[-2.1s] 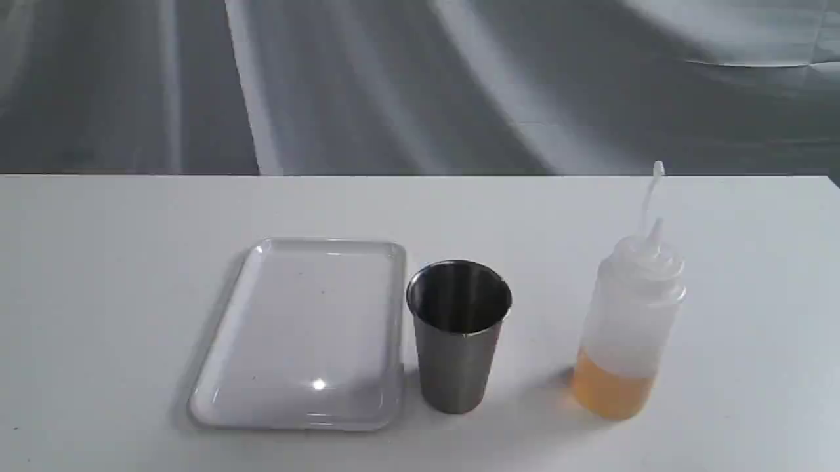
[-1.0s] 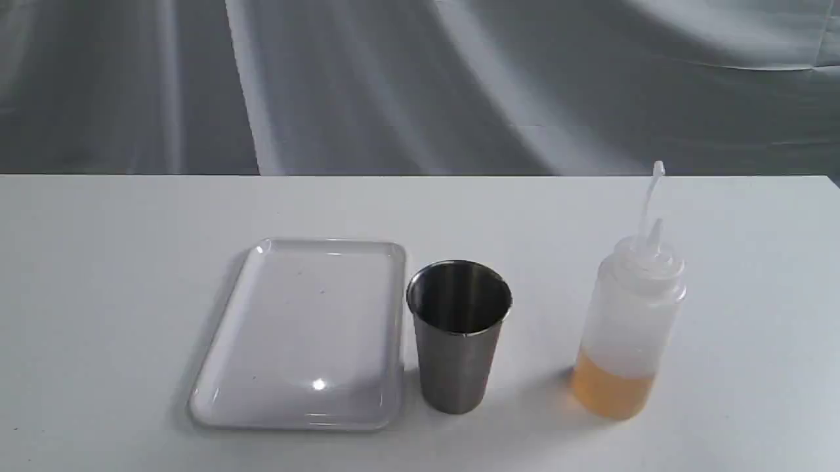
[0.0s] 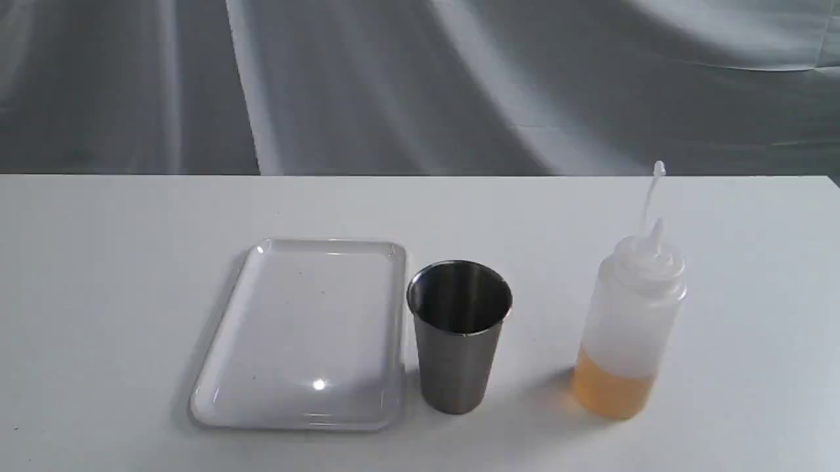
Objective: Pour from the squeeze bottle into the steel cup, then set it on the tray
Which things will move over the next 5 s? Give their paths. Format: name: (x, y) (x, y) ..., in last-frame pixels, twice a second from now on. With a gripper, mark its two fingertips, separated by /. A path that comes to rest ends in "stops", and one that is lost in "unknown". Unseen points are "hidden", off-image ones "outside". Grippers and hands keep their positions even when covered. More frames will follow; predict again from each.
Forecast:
robot's right gripper: outside outside outside outside outside (772, 161)/(772, 161) (776, 245)/(776, 245) (741, 304)/(741, 304) (739, 358)/(739, 358) (671, 381)/(784, 372) (637, 386)/(751, 373)

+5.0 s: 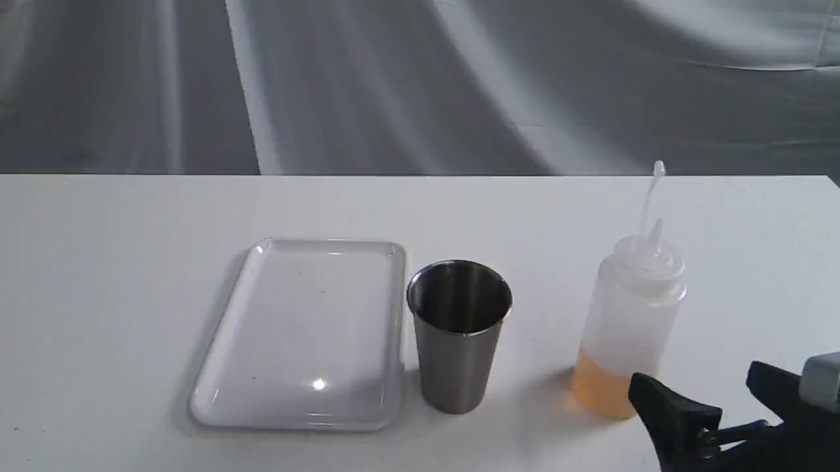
translucent squeeze bottle with amber liquid: (630, 325) (630, 325) (630, 325) (630, 325) (630, 325) (628, 324) (616, 314) (618, 292) (642, 233) (658, 210) (636, 220)
robot's right gripper: (640, 386)/(755, 373) (595, 387)/(700, 361) (576, 380)/(677, 352) (567, 387)/(664, 360) (553, 353)/(647, 330) (548, 353)/(641, 329) (560, 335)/(621, 320) (558, 310)/(620, 294) (580, 267)/(648, 238) (609, 264)/(676, 222) (607, 271)/(657, 210)

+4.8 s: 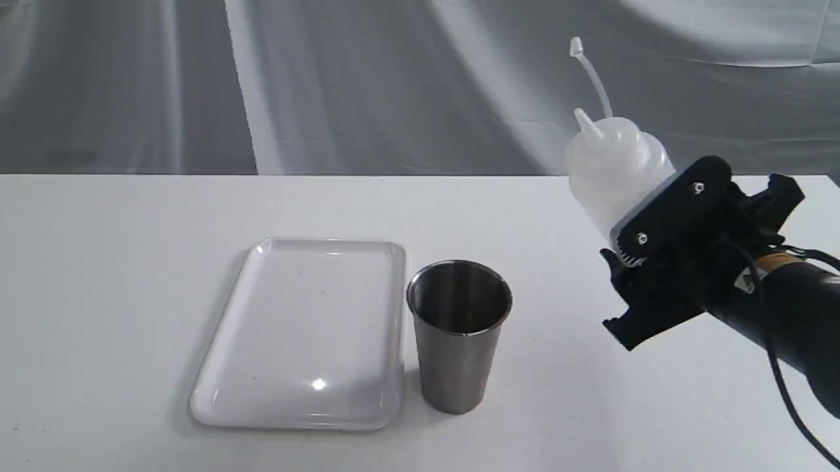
translucent squeeze bottle with amber liquid: (644, 210) (619, 240) (602, 219) (605, 209) (607, 205) (608, 204) (607, 206) (599, 191) (586, 181) (582, 180) (585, 173)
robot's right gripper: (610, 260)/(667, 205) (614, 290)/(655, 224) (608, 260)/(636, 190) (615, 251)/(641, 181) (614, 252)/(641, 181) (626, 238)/(645, 165) (637, 228)/(641, 154) (628, 191)/(625, 119) (611, 183)/(596, 116) (608, 180)/(589, 114) (617, 168)/(599, 103)

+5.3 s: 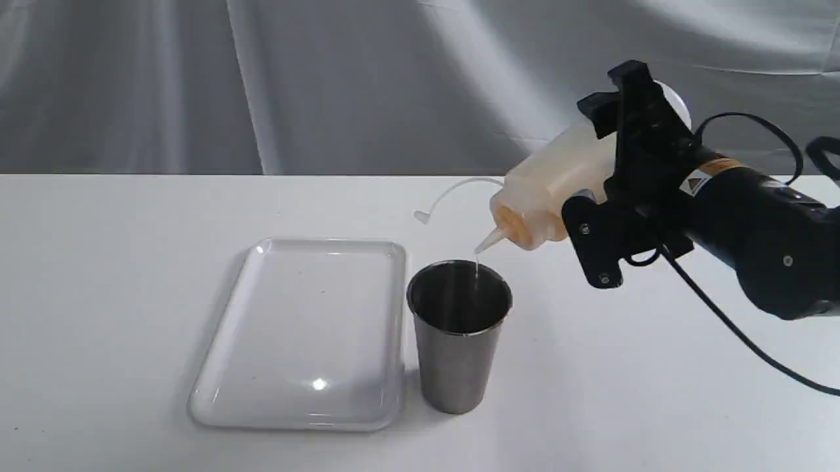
translucent squeeze bottle with amber liquid: (587, 169) (584, 173) (584, 172) (593, 170) (601, 164) (610, 140) (651, 90) (688, 26) (569, 16) (381, 54) (297, 152)
robot's right gripper: (612, 166)/(590, 102) (609, 168)/(588, 106) (609, 168)/(588, 106) (609, 168)/(588, 106) (625, 173)/(618, 105) (607, 173)/(644, 106) (617, 123)/(697, 93) (644, 47)/(738, 21) (508, 31)/(601, 14) (306, 81)/(396, 57) (218, 193)/(301, 164)

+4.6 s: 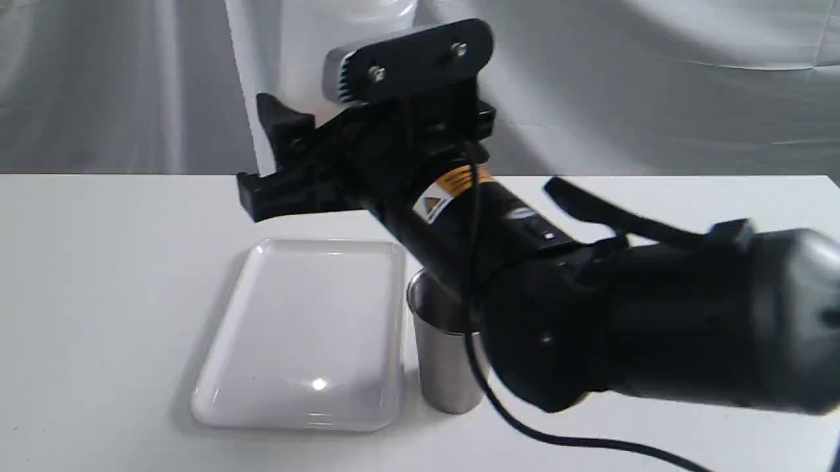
translucent squeeze bottle with amber liquid: (343, 79) (286, 170) (236, 236) (242, 253) (251, 275) (253, 285) (255, 289) (258, 294) (264, 300) stops
robot's right gripper: (272, 104)/(361, 79) (219, 205)/(301, 177) (185, 271)/(258, 230) (197, 293)/(266, 259) (214, 311)/(280, 278) (218, 318)/(283, 286) (221, 326)/(286, 293) (225, 334)/(288, 301) (234, 333)/(298, 304) (226, 334)/(308, 298) (222, 336)/(311, 298)

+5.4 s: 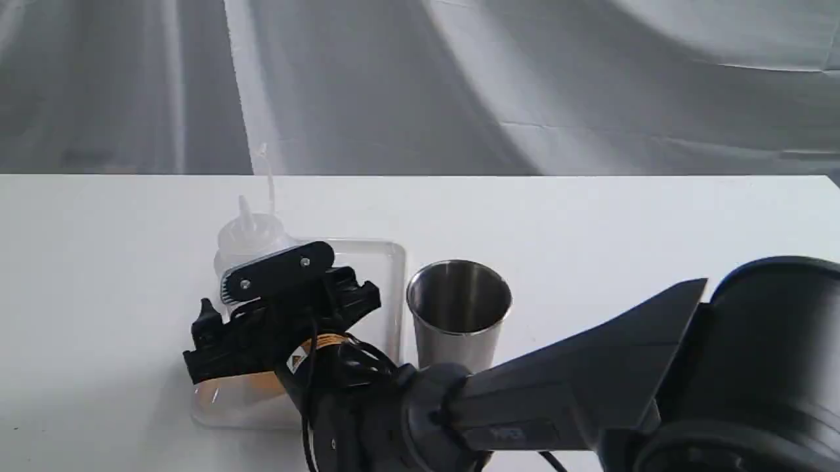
robot's right gripper: (215, 311)/(307, 276) (209, 307)/(307, 261) (203, 263)/(311, 219) (155, 169)/(283, 125) (127, 90)/(283, 36) (267, 71)/(439, 5) (491, 166)/(584, 109) (631, 216)/(631, 216) (627, 389)/(627, 389) (621, 446)/(621, 446) outside

